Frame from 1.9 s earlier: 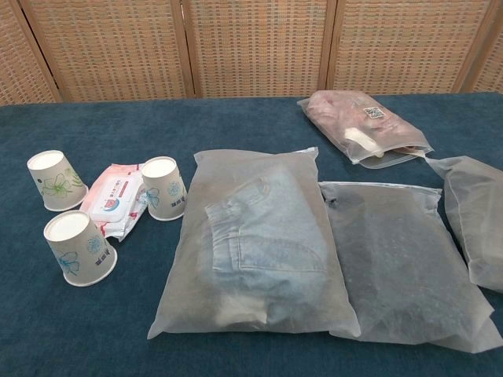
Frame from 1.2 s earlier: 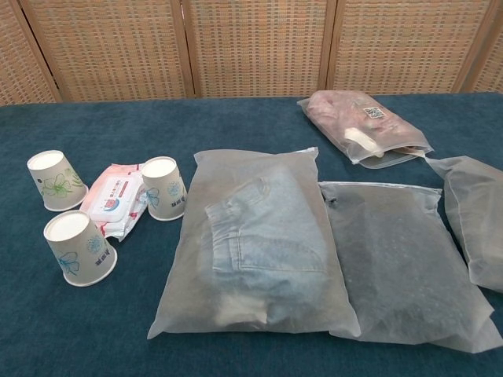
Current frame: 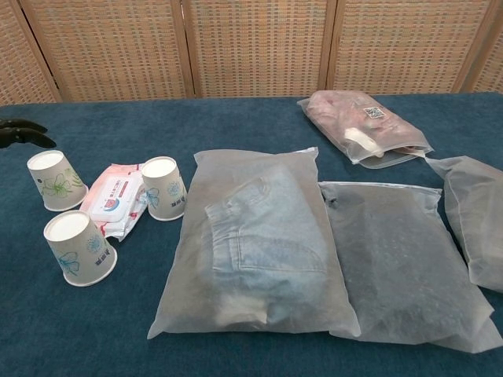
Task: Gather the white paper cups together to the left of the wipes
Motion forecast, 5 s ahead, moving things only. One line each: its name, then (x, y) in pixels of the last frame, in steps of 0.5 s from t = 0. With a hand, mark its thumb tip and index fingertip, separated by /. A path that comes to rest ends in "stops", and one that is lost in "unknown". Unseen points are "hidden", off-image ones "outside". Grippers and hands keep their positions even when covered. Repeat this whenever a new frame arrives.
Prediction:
white paper cup with blue flowers: (80, 248) (80, 248) (80, 248) (79, 247) (71, 218) (35, 136) (0, 93) (0, 109) (0, 142) (5, 166) (15, 173)
left robot hand: (0, 220)/(55, 145) (43, 255)/(101, 182) (63, 265)/(104, 214) (60, 264)/(93, 223) (54, 231)/(80, 194) (25, 161)/(52, 124) outside outside outside (3, 175)/(10, 144) (6, 181)/(21, 147)

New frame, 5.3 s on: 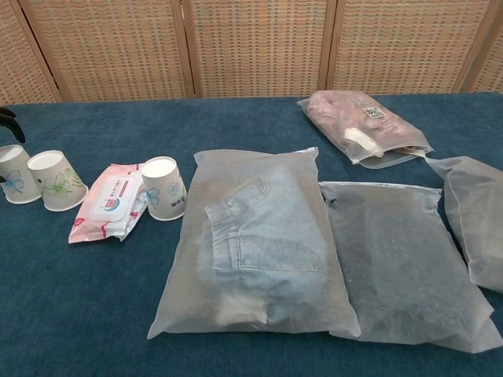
white paper cup with blue flowers: (164, 188) (164, 188) (164, 188) (164, 188) (164, 188) (164, 188) (163, 189) (159, 179) (116, 120) (41, 94) (10, 118)
left robot hand: (5, 181)/(24, 141) (2, 159)/(24, 117) (42, 128)/(75, 77) (102, 152)/(142, 97) (127, 176)/(163, 125) (141, 190)/(172, 145) (153, 197)/(174, 164) (149, 186)/(165, 154) (105, 126)/(121, 92) (28, 100)/(43, 66) (0, 123)/(11, 89)

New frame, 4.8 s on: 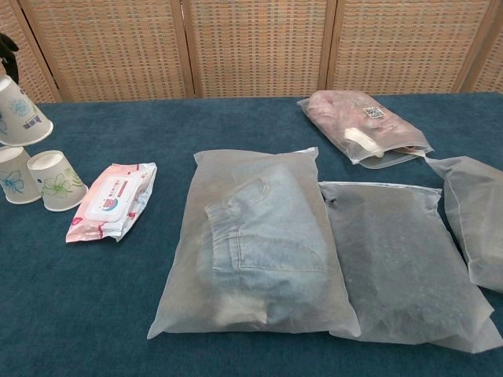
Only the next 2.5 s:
white paper cup with blue flowers: (13, 112) (4, 126) (7, 134) (11, 136) stops
left robot hand: (0, 118)/(15, 84) (0, 131)/(4, 97) (0, 140)/(7, 104) (0, 140)/(20, 90) (0, 79)/(26, 27) outside

